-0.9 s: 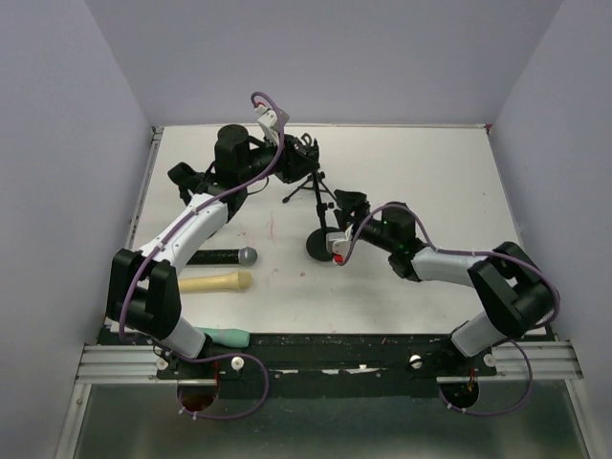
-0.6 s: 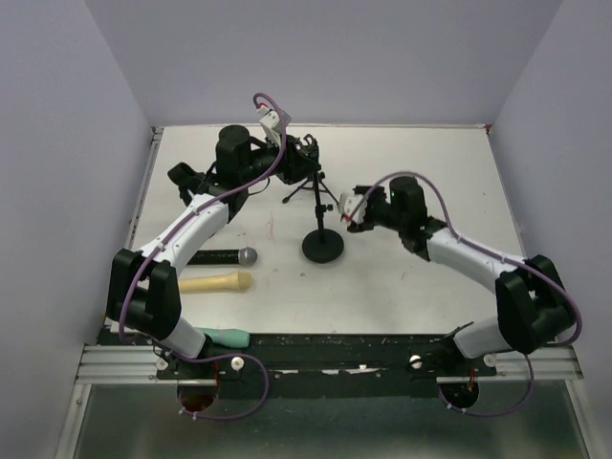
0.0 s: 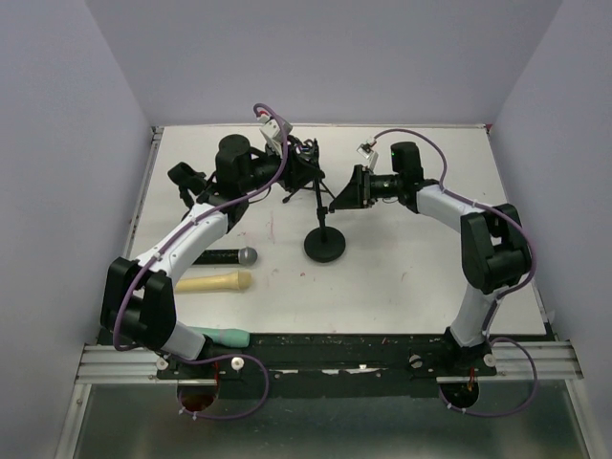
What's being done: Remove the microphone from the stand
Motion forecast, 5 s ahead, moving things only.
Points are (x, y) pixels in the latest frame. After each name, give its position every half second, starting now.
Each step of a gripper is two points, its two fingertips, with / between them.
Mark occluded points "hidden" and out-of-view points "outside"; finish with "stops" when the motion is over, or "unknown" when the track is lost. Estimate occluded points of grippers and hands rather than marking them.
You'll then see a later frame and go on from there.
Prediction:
black microphone stand with round base: (321, 215) (322, 217) (321, 217) (311, 209) (318, 217) (319, 212) (319, 212) (319, 212) (320, 211) (319, 206) (317, 199)
robot's left gripper: (318, 167)/(322, 170) (318, 169)/(322, 172) (317, 168)/(321, 172) (314, 153)/(318, 157) (317, 163)/(321, 166) (316, 160)/(320, 163) (316, 160)/(320, 163) (316, 161)/(320, 164) (316, 161)/(320, 164) (321, 154)/(324, 158) (321, 150)/(325, 155)
robot's right gripper: (331, 205)/(336, 207) (330, 207)/(332, 209) (329, 208)/(329, 208) (321, 196)/(321, 196) (328, 217)/(328, 216) (345, 219)/(347, 205) (333, 203)/(340, 186) (330, 205)/(337, 189) (341, 206)/(351, 193) (349, 202)/(362, 189) (359, 195)/(373, 183)

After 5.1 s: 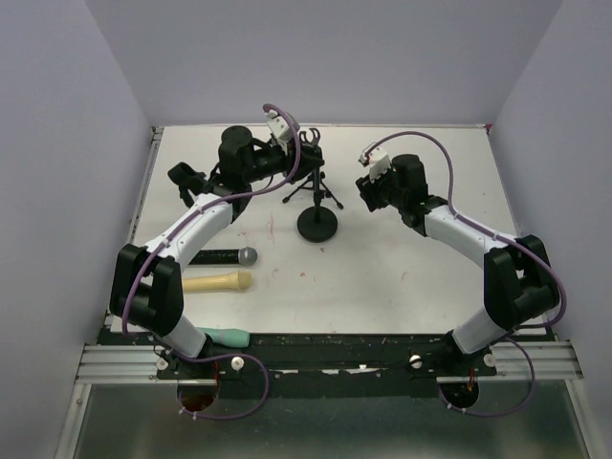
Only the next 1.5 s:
robot's left gripper: (320, 156)/(324, 160) (302, 156)/(321, 179) (268, 170)/(290, 191) (216, 131)/(249, 158)
robot's right gripper: (361, 194)/(376, 182) (360, 180)/(376, 167) (346, 168)/(358, 152) (355, 116)/(384, 99)

